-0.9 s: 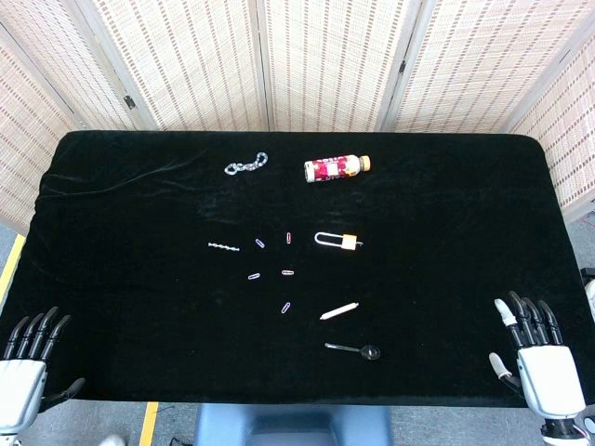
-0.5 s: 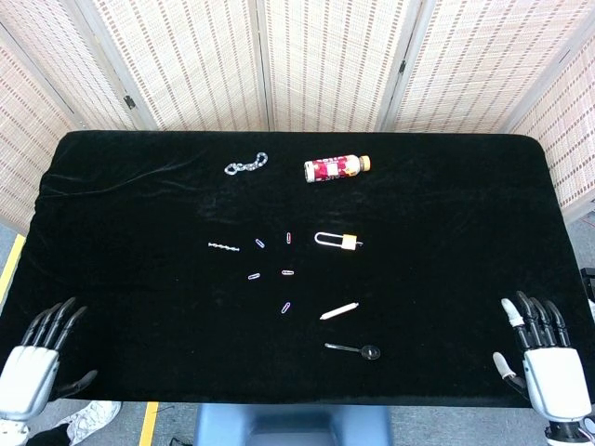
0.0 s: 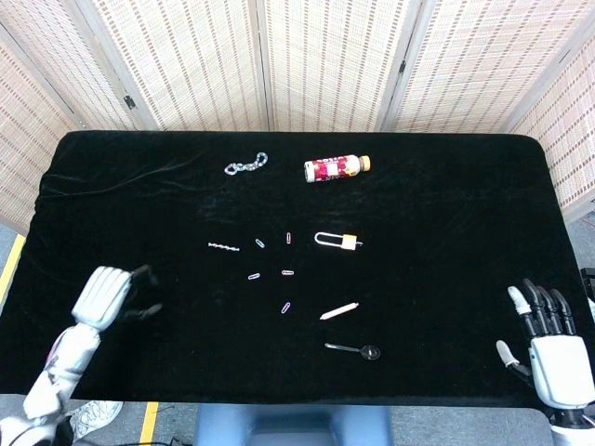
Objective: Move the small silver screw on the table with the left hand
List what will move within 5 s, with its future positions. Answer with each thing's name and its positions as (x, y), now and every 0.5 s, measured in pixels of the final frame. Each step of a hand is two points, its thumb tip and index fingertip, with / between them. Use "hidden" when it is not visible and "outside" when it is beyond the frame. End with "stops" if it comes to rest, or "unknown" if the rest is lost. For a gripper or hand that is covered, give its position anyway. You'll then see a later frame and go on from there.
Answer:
small silver screw: (223, 247) (223, 247) (223, 247) (223, 247) (221, 250) (219, 251) (235, 255) (262, 265) (273, 270) (270, 270) (259, 269)
left robot hand: (161, 306)/(156, 281) (209, 259)/(208, 242) (221, 256)/(221, 240) (226, 255)/(226, 241) (225, 253)/(223, 243) (223, 253)/(220, 244) (240, 256)/(236, 247) (271, 261)/(266, 258) (284, 264)/(278, 263) (282, 263)/(275, 262) (272, 261)/(265, 261)
right robot hand: (498, 342)/(510, 288) (520, 332)/(542, 276) (530, 330)/(558, 275) (536, 329)/(566, 274) (536, 329)/(565, 273) (533, 330)/(562, 274) (533, 332)/(561, 276) (550, 339)/(584, 285) (561, 345)/(593, 292) (563, 346)/(593, 294) (557, 343)/(591, 288)

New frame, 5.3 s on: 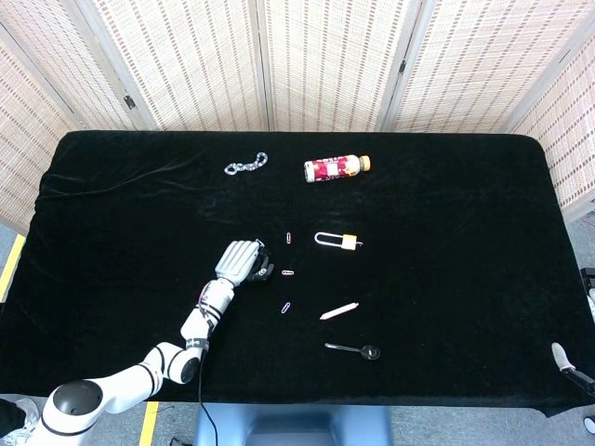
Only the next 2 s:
small silver screw: (260, 273) (243, 256) (204, 251) (205, 277) (204, 284)
left robot hand: (272, 266)/(266, 265) (257, 247)/(249, 248) (217, 242)/(209, 243) (203, 270)/(202, 219) (138, 310)/(130, 248)
right robot hand: (554, 345)/(589, 286) (554, 343)/(589, 285) (539, 338)/(570, 282) (535, 337)/(562, 281) (525, 337)/(546, 281)

